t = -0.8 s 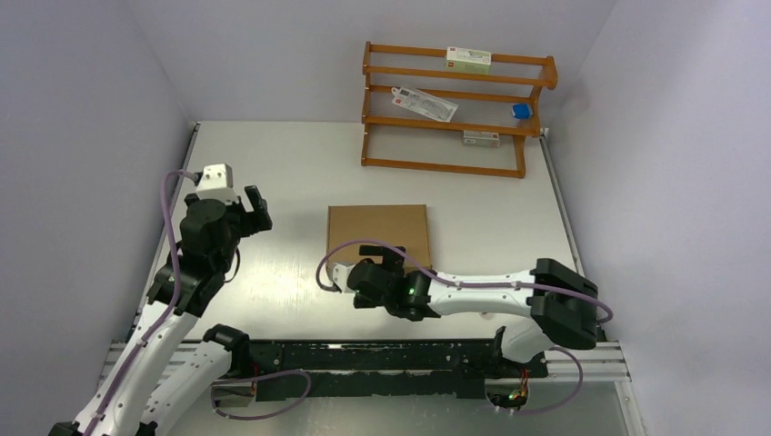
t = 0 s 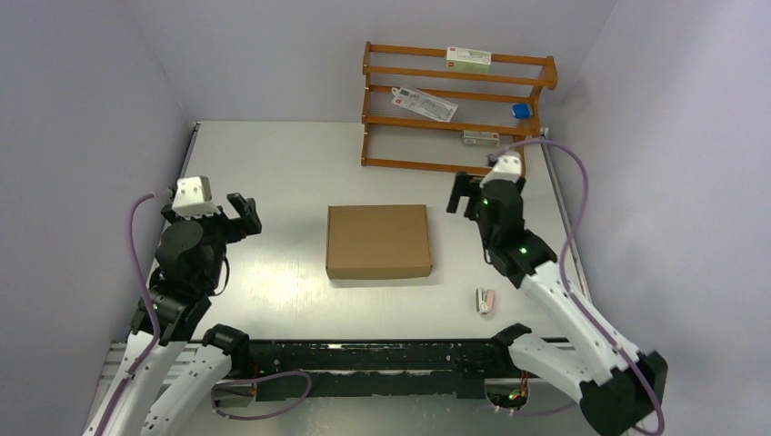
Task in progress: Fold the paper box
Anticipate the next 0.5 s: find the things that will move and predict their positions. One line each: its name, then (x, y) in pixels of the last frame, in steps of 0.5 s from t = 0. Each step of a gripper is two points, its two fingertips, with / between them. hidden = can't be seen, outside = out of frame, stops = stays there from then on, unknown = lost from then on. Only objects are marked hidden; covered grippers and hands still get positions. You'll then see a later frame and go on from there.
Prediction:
robot's right gripper: (455, 188)/(493, 192) (490, 199)/(530, 209)

